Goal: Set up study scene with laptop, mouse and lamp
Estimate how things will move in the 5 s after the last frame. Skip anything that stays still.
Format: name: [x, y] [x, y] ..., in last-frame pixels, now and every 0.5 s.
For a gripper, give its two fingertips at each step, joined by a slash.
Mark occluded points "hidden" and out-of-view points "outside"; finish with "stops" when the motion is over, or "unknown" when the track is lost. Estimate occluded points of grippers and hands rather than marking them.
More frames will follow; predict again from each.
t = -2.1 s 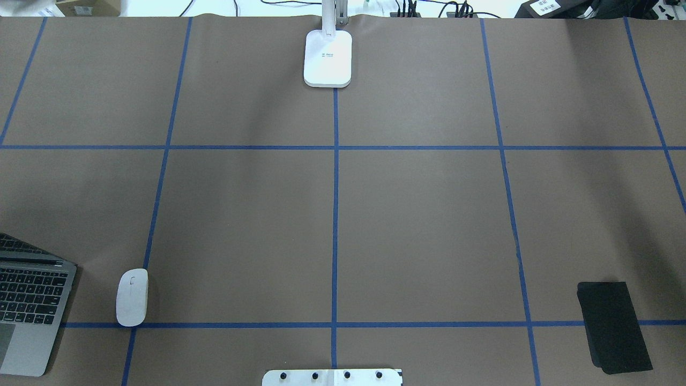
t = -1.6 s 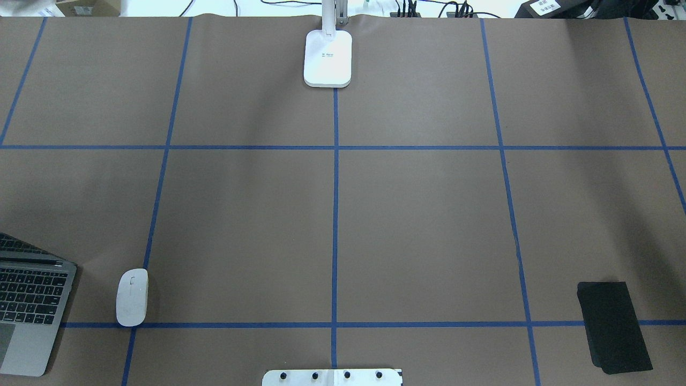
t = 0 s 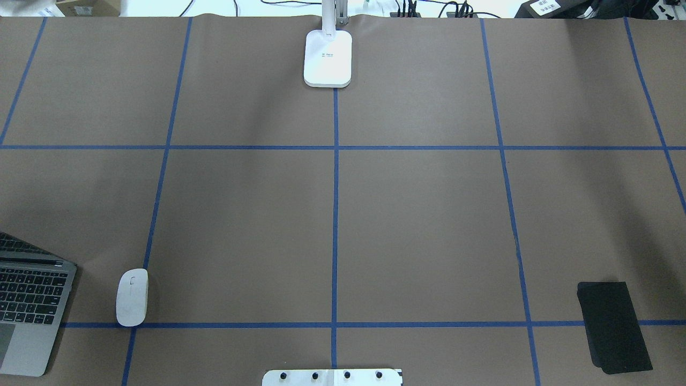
open gray laptop: [31, 302] [33, 297] [37, 287] [39, 284] [39, 285] [40, 283] [40, 279] [41, 276] [41, 260] [41, 237] [38, 218]

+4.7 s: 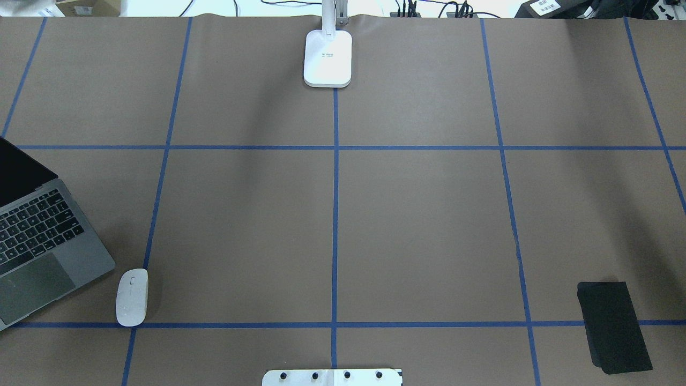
open gray laptop: [41, 236] [38, 213] [40, 198] [50, 168] [76, 141] [112, 132] [151, 126] [190, 121] [222, 130] [252, 146] [271, 158]
robot's left gripper: outside outside outside outside outside [4, 61]/[5, 63] [89, 63]/[90, 65] [147, 39]/[147, 41] [186, 55]/[186, 58] [232, 78]/[233, 80] [245, 86]/[245, 88]

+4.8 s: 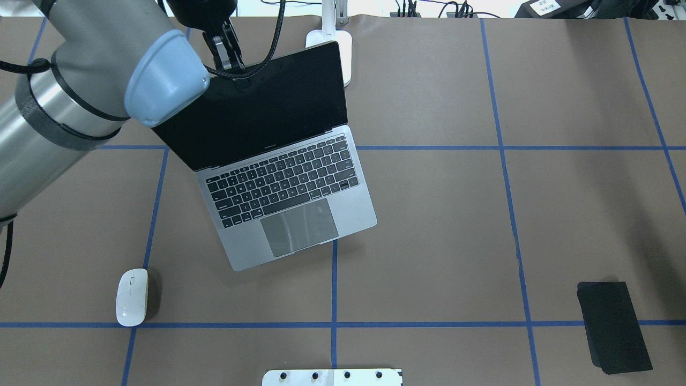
open gray laptop: [270, 157] [272, 161] [275, 166] [277, 170] [285, 178] [294, 187] [295, 186] [292, 183] [293, 178] [295, 172] [295, 166]
robot's left gripper: [243, 84]/[243, 86] [247, 87]/[247, 90] [242, 88]/[243, 90] [249, 100]/[249, 102] [264, 111]/[264, 114] [273, 119]/[273, 121] [273, 118]/[273, 121] [271, 114]/[271, 116] [273, 109]/[273, 112] [275, 102]/[275, 105] [275, 93]/[275, 96]

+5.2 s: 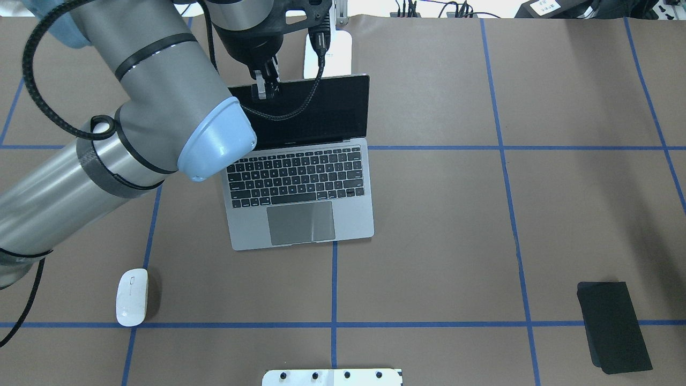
open gray laptop: [295, 163] [297, 161] [299, 159] [297, 156] stops
robot's left gripper: [277, 91]/[278, 94] [281, 90]/[281, 93] [284, 89]/[284, 92] [280, 85]/[280, 88] [283, 87]/[283, 89] [287, 87]/[287, 89] [289, 88]/[289, 90] [289, 89]/[289, 91] [290, 87]/[291, 95] [294, 86]/[295, 103] [293, 84]/[295, 104]

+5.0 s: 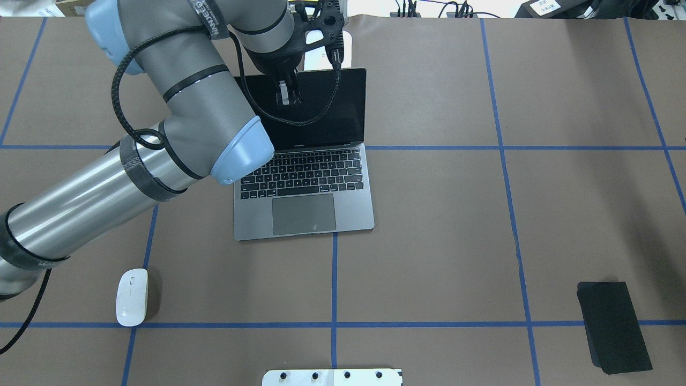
robot's left gripper: [293, 84]/[295, 104] [271, 90]/[273, 115] [201, 79]/[211, 127] [75, 65]/[96, 106] outside/[14, 115] outside/[4, 123] outside/[7, 122] outside/[6, 127] outside outside outside
robot's right gripper: outside [685, 135]/outside [677, 121]/outside [641, 141]/[676, 130] [602, 213]/[628, 190] [624, 257]/[650, 236] [622, 261]/[647, 251] [636, 273]/[661, 266] [646, 282]/[673, 276] [646, 297]/[671, 291] [634, 316]/[657, 307]

